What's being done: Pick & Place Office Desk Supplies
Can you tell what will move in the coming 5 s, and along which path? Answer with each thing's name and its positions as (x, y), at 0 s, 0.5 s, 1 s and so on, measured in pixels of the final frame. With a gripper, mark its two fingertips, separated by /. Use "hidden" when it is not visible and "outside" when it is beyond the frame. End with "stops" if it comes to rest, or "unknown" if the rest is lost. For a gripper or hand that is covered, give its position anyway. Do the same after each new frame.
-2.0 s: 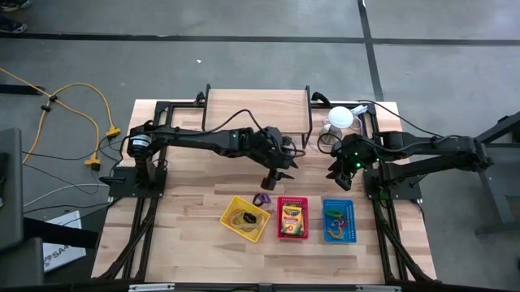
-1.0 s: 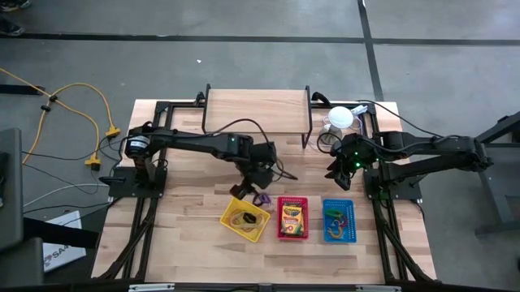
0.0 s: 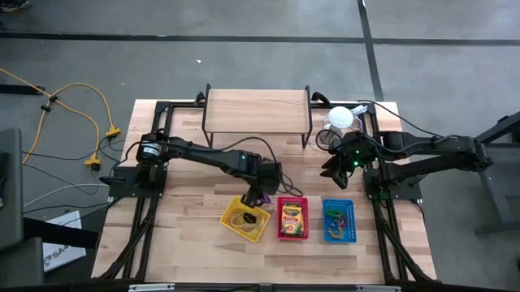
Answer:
purple loop band: (262, 199) (262, 199) (262, 199) (262, 199) (263, 197) (263, 197) (265, 194) (271, 182) (280, 177) (290, 185) (294, 178)
robot's left gripper: (269, 184)/(264, 193) (269, 187)/(264, 195) (268, 189)/(265, 197) (267, 186)/(264, 195) (265, 188)/(263, 193) (264, 189)/(263, 192) (264, 189)/(264, 191) (272, 172)/(271, 174) (284, 175)/(284, 177) (295, 180)/(294, 182) (299, 170)/(298, 172)

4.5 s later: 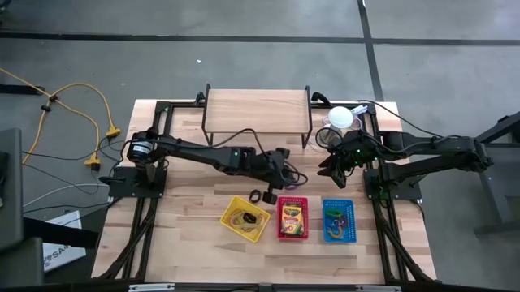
purple loop band: (290, 185) (294, 178) (298, 172) (300, 170) (302, 169) (304, 168) (305, 165) (305, 166) (305, 167) (317, 177) (332, 200)
robot's left gripper: (295, 180)/(294, 182) (299, 170)/(298, 172) (301, 165)/(300, 167) (305, 163)/(305, 165) (305, 163)/(305, 165) (306, 162)/(306, 164) (307, 160)/(306, 162) (307, 160)/(306, 162) (306, 158)/(304, 166) (304, 170)/(302, 177) (304, 172)/(301, 180)
robot's right gripper: (317, 173)/(319, 167) (317, 173)/(318, 167) (313, 170)/(314, 165) (312, 170)/(314, 165) (312, 172)/(312, 169) (312, 172)/(312, 169) (312, 171)/(312, 170) (312, 171)/(312, 171) (313, 171)/(313, 171) (324, 180)/(324, 180) (338, 200)/(338, 200)

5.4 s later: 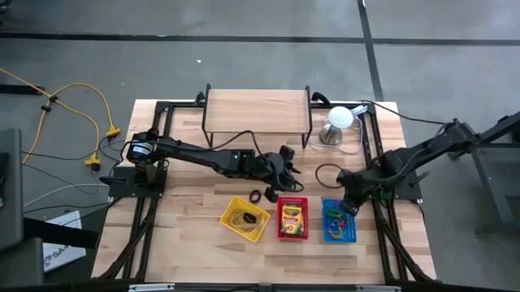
purple loop band: (340, 213) (333, 219) stops
robot's right gripper: (344, 207)/(344, 207) (343, 223)/(343, 223) (341, 223)/(343, 219) (342, 224)/(344, 219) (335, 219)/(336, 213) (334, 196)/(335, 191) (326, 171)/(327, 166) (329, 151)/(330, 146) (341, 146)/(342, 141) (342, 153)/(342, 148) (334, 159)/(334, 154)

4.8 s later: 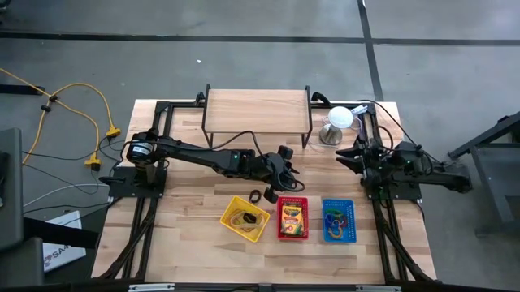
robot's left gripper: (299, 173)/(297, 181) (299, 173)/(297, 181) (299, 173)/(297, 181) (299, 173)/(297, 181) (300, 173)/(297, 181) (295, 171)/(292, 179) (279, 166)/(276, 174) (254, 161)/(253, 169) (233, 163)/(232, 171) (222, 164)/(221, 172) (221, 164)/(220, 172)
robot's right gripper: (336, 158)/(336, 153) (329, 161)/(329, 156) stops

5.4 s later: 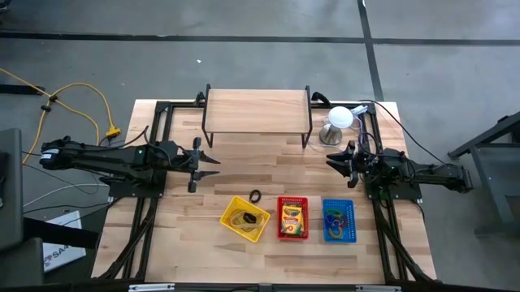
robot's left gripper: (221, 164)/(220, 172) (221, 164)/(220, 172) (221, 165)/(221, 172) (237, 176)/(235, 183) (251, 179)/(248, 186) (256, 181)/(253, 187) (258, 182)/(254, 187) (257, 190)/(254, 195) stops

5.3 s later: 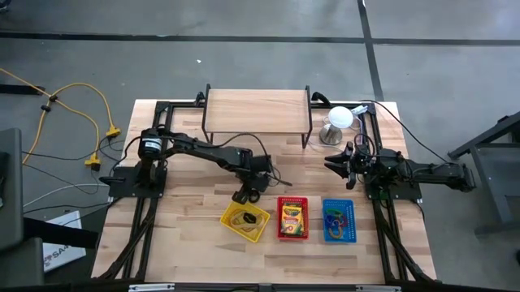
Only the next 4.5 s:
black loop band: (254, 196) (254, 195) (261, 185) (268, 174) (278, 170) (288, 167) (294, 164) stops
robot's left gripper: (258, 189)/(254, 195) (257, 190)/(255, 192) (258, 186)/(257, 188) (270, 169)/(270, 171) (288, 160)/(287, 163) (291, 159)/(291, 162) (295, 157)/(295, 159) stops
robot's right gripper: (324, 164)/(324, 159) (324, 164)/(324, 159) (324, 164)/(324, 160) (324, 168)/(324, 164) (322, 165)/(322, 161) (316, 168)/(316, 163) (306, 170)/(306, 164) (294, 169)/(294, 163) stops

